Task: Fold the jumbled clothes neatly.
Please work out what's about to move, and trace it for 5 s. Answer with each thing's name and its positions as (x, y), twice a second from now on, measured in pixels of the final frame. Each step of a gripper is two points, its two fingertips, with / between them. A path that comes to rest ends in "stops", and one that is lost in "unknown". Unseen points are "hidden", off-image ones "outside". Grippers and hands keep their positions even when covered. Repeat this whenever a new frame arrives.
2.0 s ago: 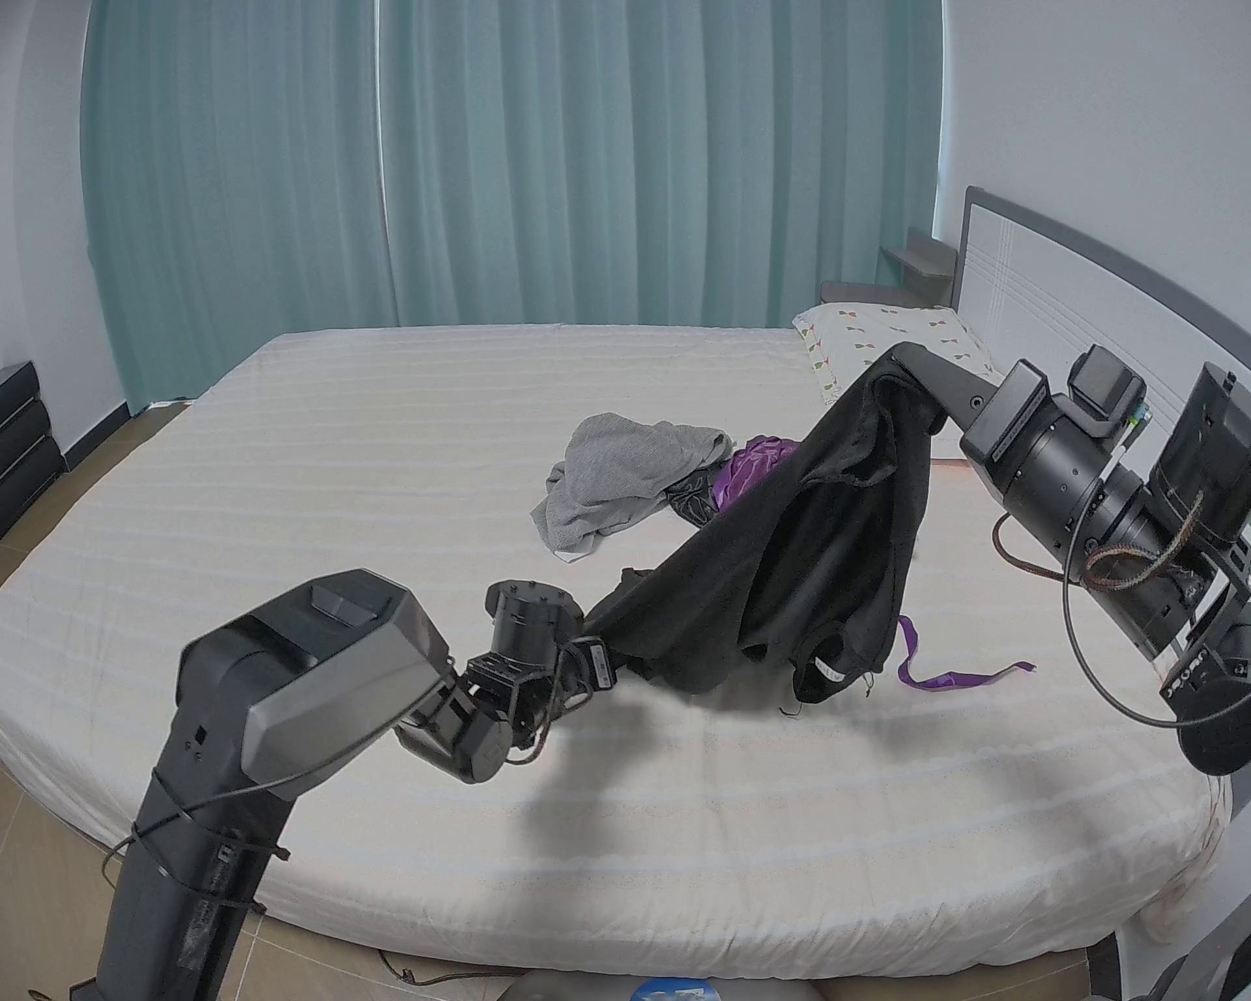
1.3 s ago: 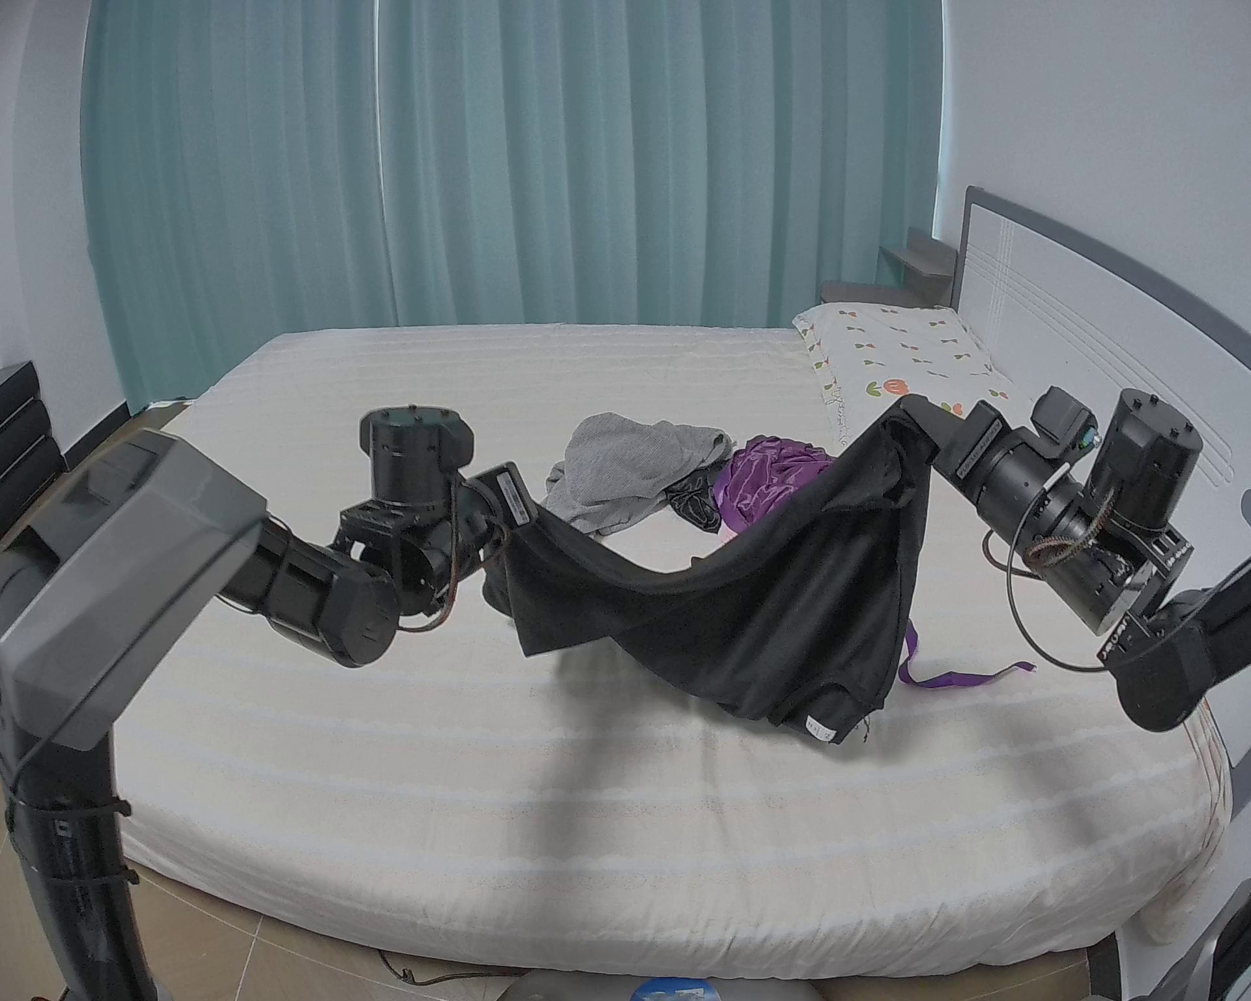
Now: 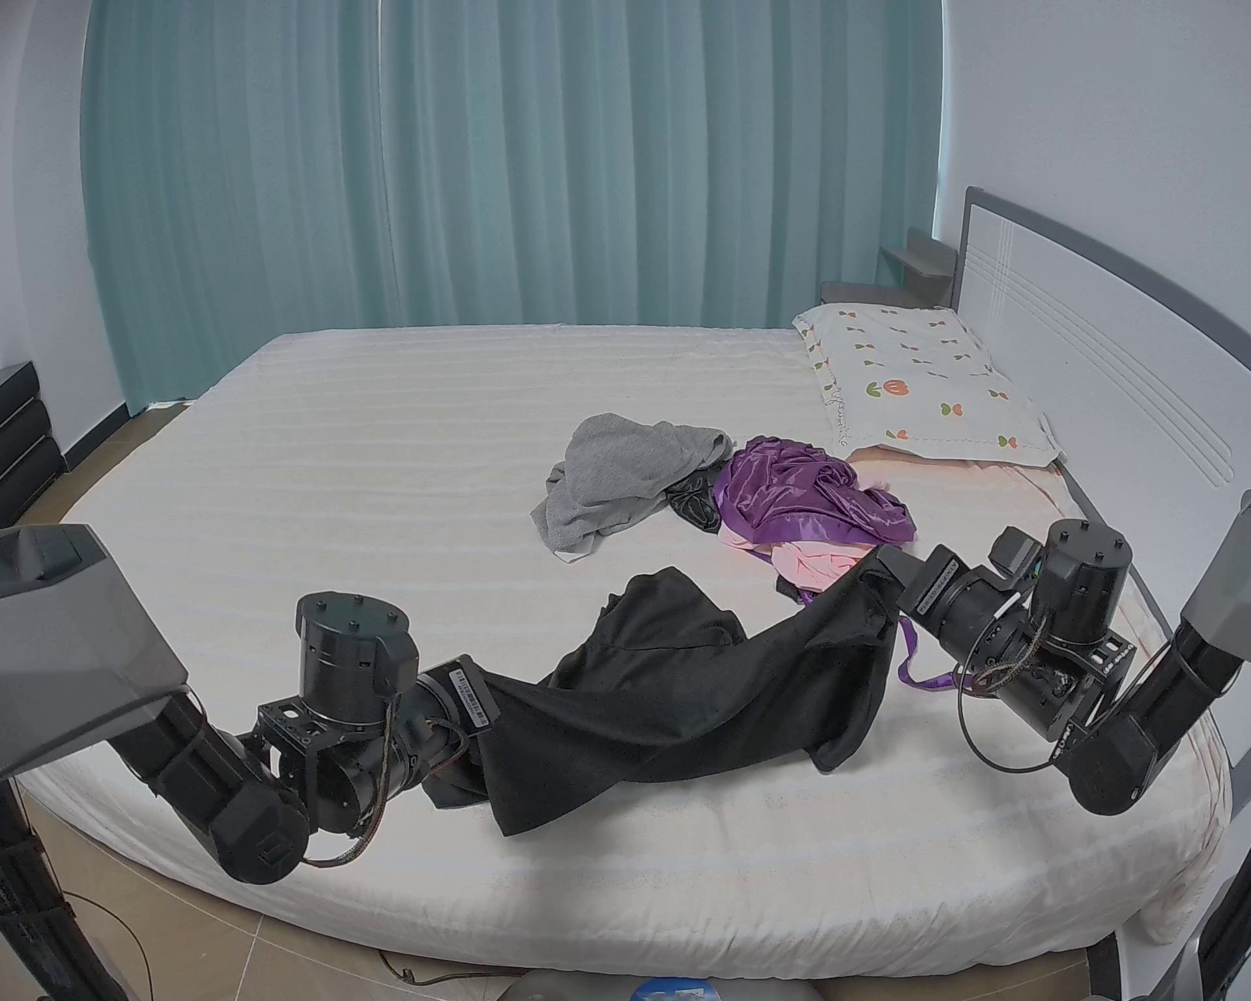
black T-shirt: (674, 694) (676, 684) (680, 682) (684, 674) (684, 673) (682, 674) (680, 680) (697, 697) (706, 653) (713, 594) (713, 586)
robot's left gripper: (466, 677)/(471, 675) (468, 687)/(473, 685) (464, 678)/(469, 675) (439, 639)/(444, 636) (422, 605)/(427, 603) (411, 598)/(416, 595) (410, 603)/(415, 600) (427, 609)/(432, 607) (427, 636)/(433, 634) (378, 584)/(384, 581) (406, 541)/(411, 537)
robot's right gripper: (885, 556)/(889, 559) (880, 573)/(885, 576) (881, 563)/(886, 566) (890, 539)/(894, 542) (900, 522)/(904, 526) (898, 519)/(902, 523) (891, 528)/(895, 531) (903, 545)/(907, 548) (962, 551)/(966, 554) (1061, 394)/(1063, 399) (973, 280)/(977, 286)

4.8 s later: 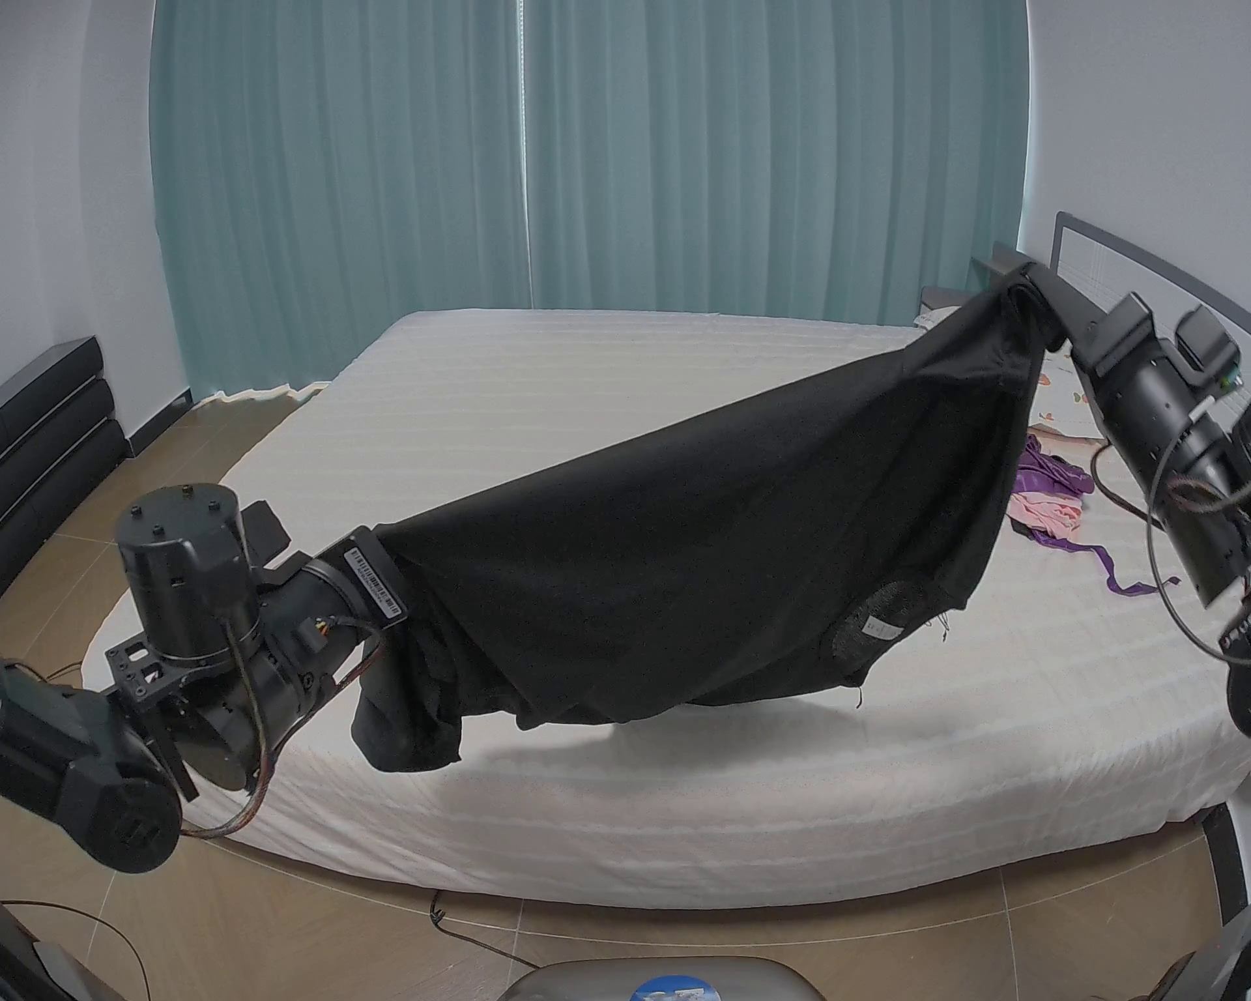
black T-shirt: (717, 559) (706, 626) (669, 682) (633, 739) (633, 745) (633, 745) (633, 745) (633, 745) (633, 745) (627, 738) (616, 726)
robot's left gripper: (385, 543)/(390, 540) (426, 555)/(431, 552) (442, 607)/(447, 605) (433, 656)/(459, 640) (383, 638)/(448, 590) (416, 720)/(491, 678) (474, 778)/(561, 752) (484, 774)/(574, 761) (514, 772)/(537, 769) (492, 685)/(497, 684) (410, 526)/(413, 524)
robot's right gripper: (1036, 279)/(1038, 285) (900, 317)/(905, 321) (824, 429)/(830, 432) (805, 563)/(822, 569) (810, 550)/(871, 587) (878, 583)/(924, 640) (893, 619)/(933, 679) (893, 625)/(933, 685) (892, 626)/(932, 685) stops

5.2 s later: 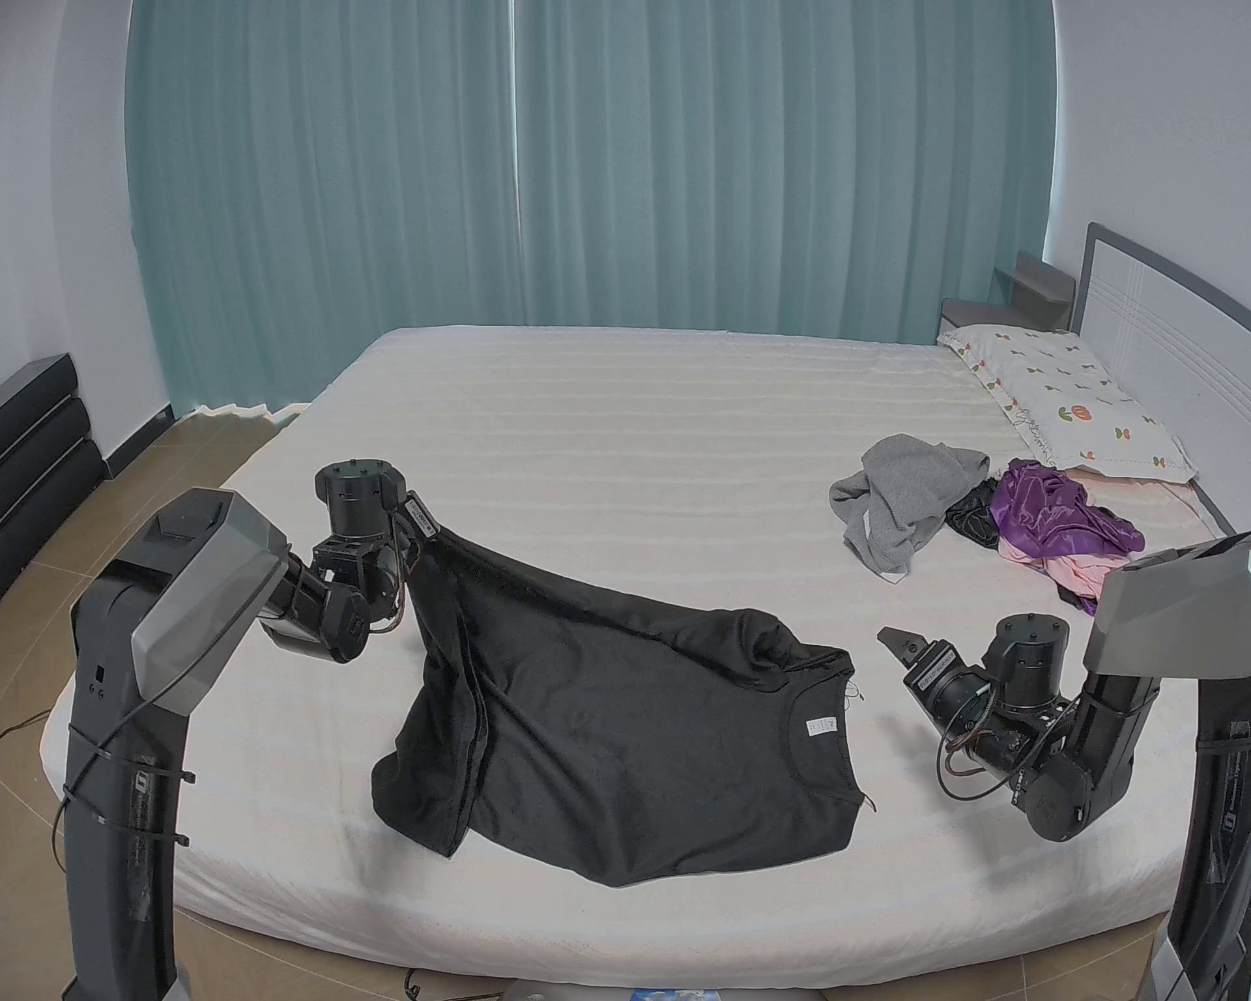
robot's left gripper: (393, 519)/(397, 516) (397, 540)/(401, 537) (408, 569)/(412, 567) (404, 576)/(408, 574) (405, 552)/(409, 550) (378, 600)/(443, 562) (343, 584)/(406, 542) (338, 660)/(402, 617) (378, 747)/(451, 700) (387, 755)/(457, 709) (399, 757)/(468, 712)
robot's right gripper: (883, 637)/(925, 695) (824, 619)/(876, 667) (745, 634)/(805, 671) (769, 615)/(773, 617) (810, 504)/(814, 507) (784, 558)/(845, 589) (825, 581)/(880, 625) (876, 619)/(920, 672) (889, 672)/(925, 732) (882, 688)/(918, 749) (879, 690)/(915, 751)

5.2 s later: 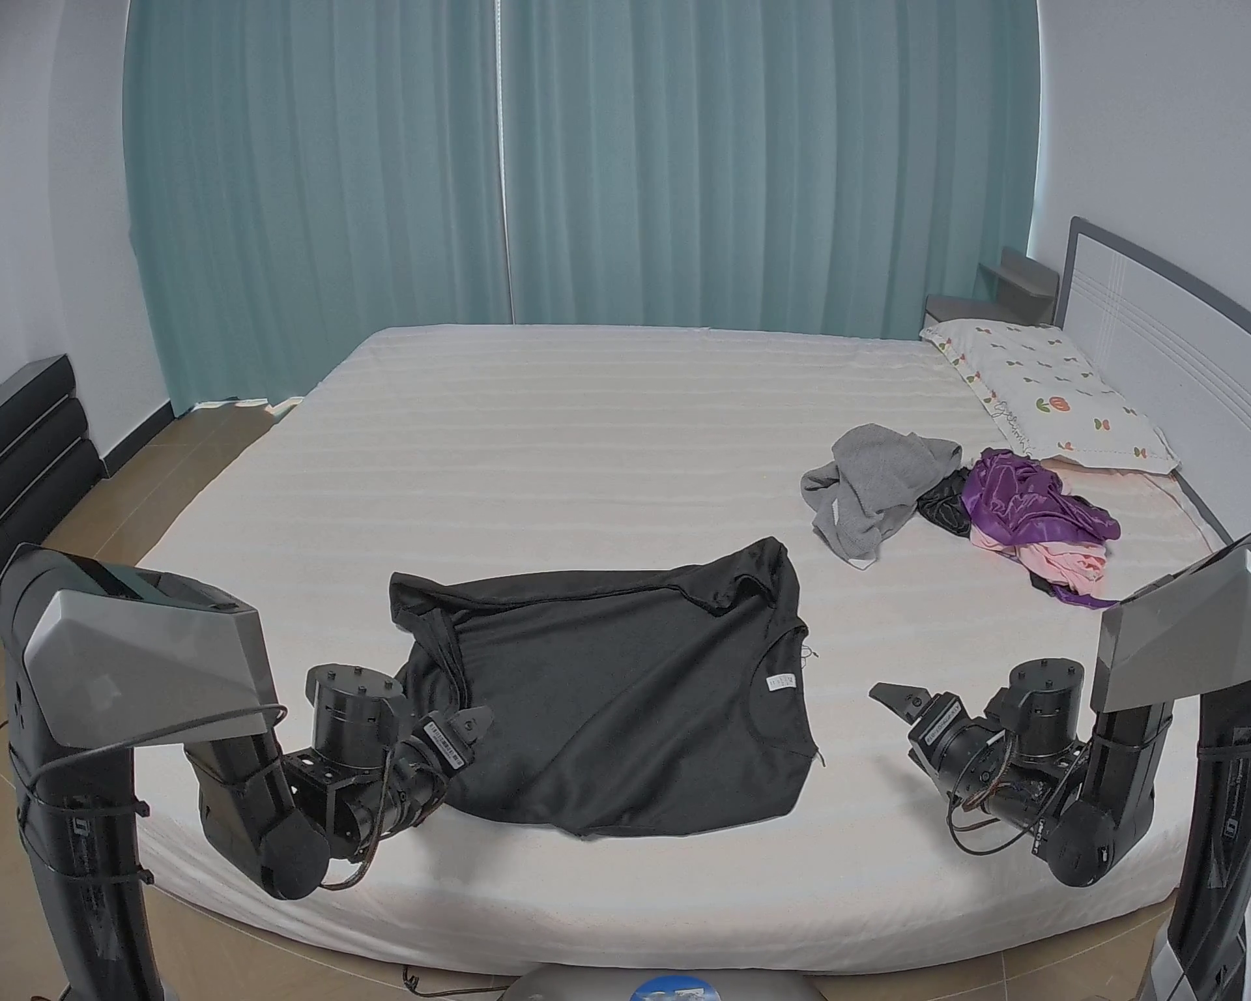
black T-shirt: (594, 696) (583, 703) (582, 704) (579, 704) (571, 704) (570, 703) (579, 702) (620, 705) stops
robot's left gripper: (415, 764)/(482, 715) (448, 768)/(515, 721) (383, 750)/(452, 708) (238, 707)/(298, 666) (204, 677)/(254, 625) (233, 656)/(291, 601) (263, 722)/(317, 661) (282, 767)/(339, 716) (279, 796)/(340, 755) (294, 767)/(297, 765) (284, 756)/(287, 753)
robot's right gripper: (877, 691)/(914, 752) (872, 695)/(910, 754) (872, 696)/(909, 755) (872, 696)/(910, 756) (873, 699)/(911, 758) (871, 701)/(909, 760) (859, 715)/(900, 772) (858, 717)/(899, 774) (856, 718)/(898, 775) (844, 728)/(889, 781) (814, 772)/(882, 799)

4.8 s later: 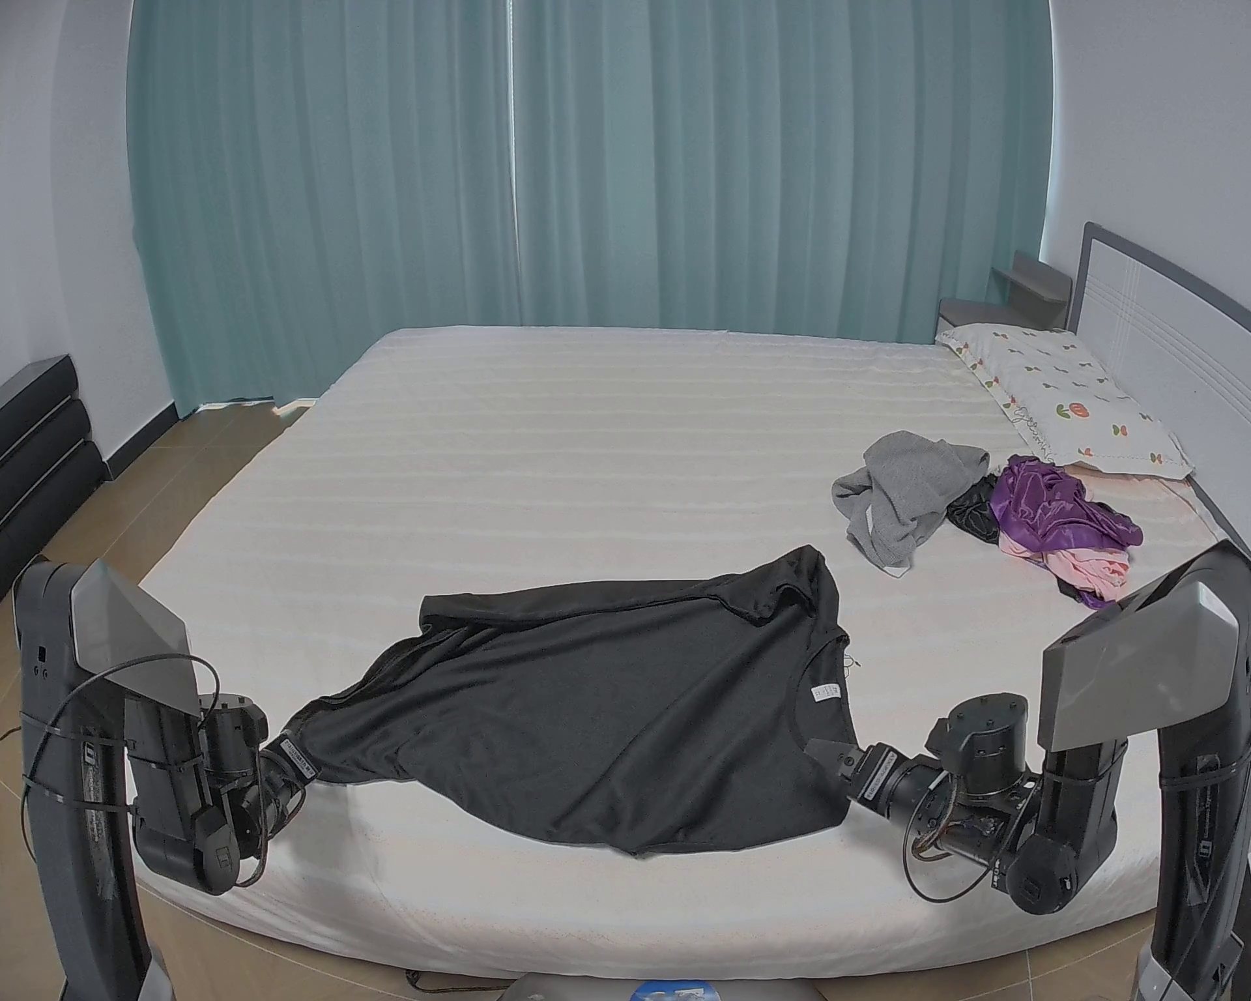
black T-shirt: (623, 708) (623, 708) (611, 699) (598, 690) (588, 682) (588, 682) (588, 682) (588, 682) (588, 682) (592, 684) (607, 691)
robot's right gripper: (815, 745)/(873, 782) (802, 765)/(873, 790) (832, 726)/(836, 728) (820, 627)/(823, 629) (769, 611)/(804, 631) (760, 655)/(827, 684) (732, 716)/(804, 720) (688, 737)/(766, 728) (705, 734)/(784, 727) (736, 732)/(750, 731) (791, 733)/(795, 733)

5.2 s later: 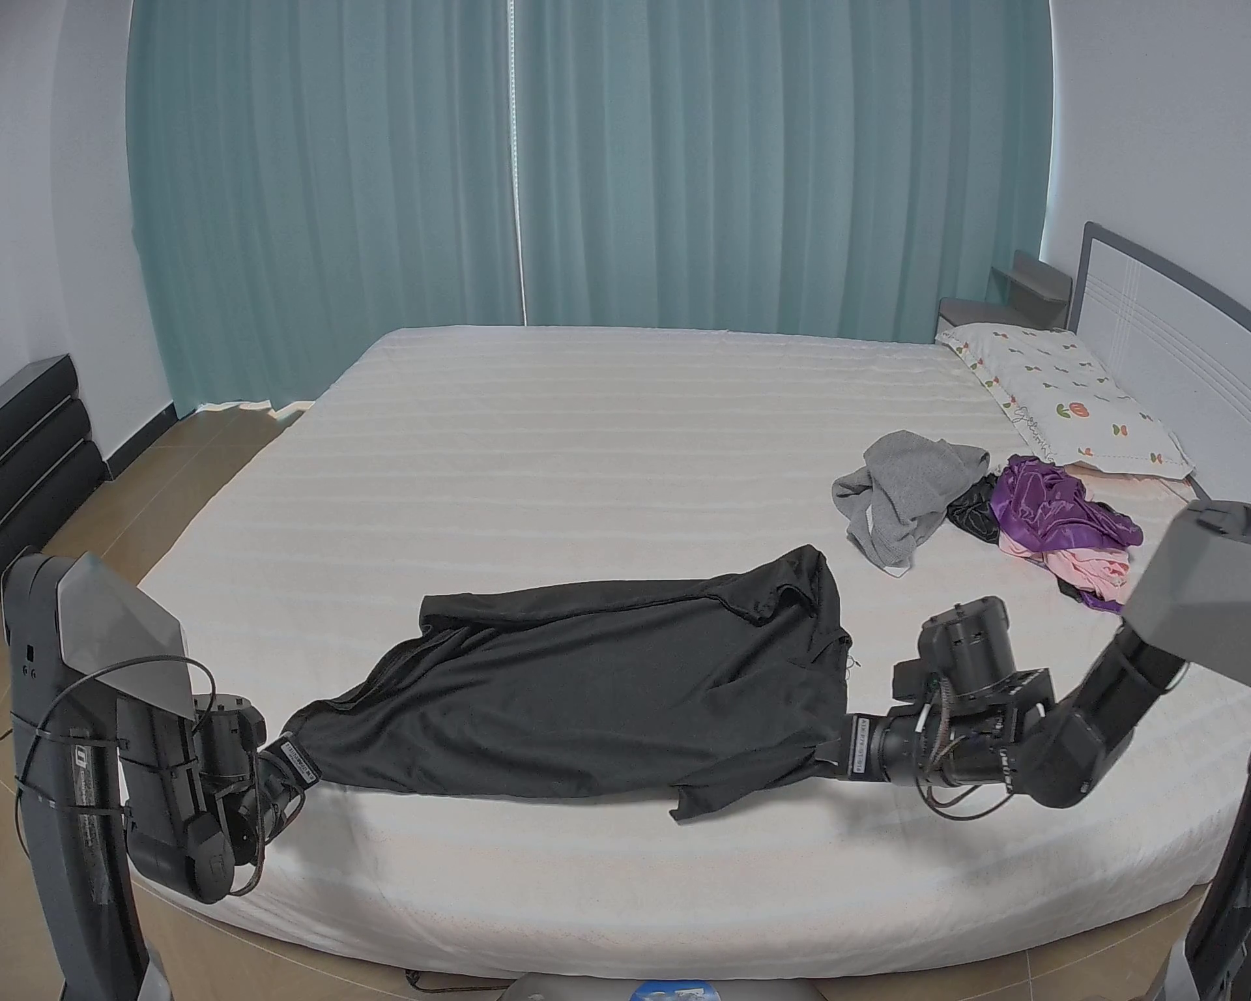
black T-shirt: (614, 694) (629, 714) (629, 718) (629, 723) (629, 723) (631, 712) stops
robot's left gripper: (285, 757)/(288, 755) (292, 773)/(296, 772) (289, 783)/(293, 782) (288, 785)/(292, 783) (289, 786)/(293, 785) (292, 793)/(296, 792) (293, 796)/(298, 794) (293, 796)/(298, 795) (298, 800)/(302, 798) (299, 803)/(304, 801) (296, 813)/(301, 812)
robot's right gripper: (820, 752)/(824, 752) (904, 789)/(908, 790) (879, 811)/(893, 810) (823, 758)/(898, 761) (852, 730)/(857, 731) (852, 628)/(856, 629) (816, 627)/(876, 651) (846, 729)/(912, 748) (823, 812)/(891, 819) (806, 808)/(858, 813) (858, 823)/(862, 824)

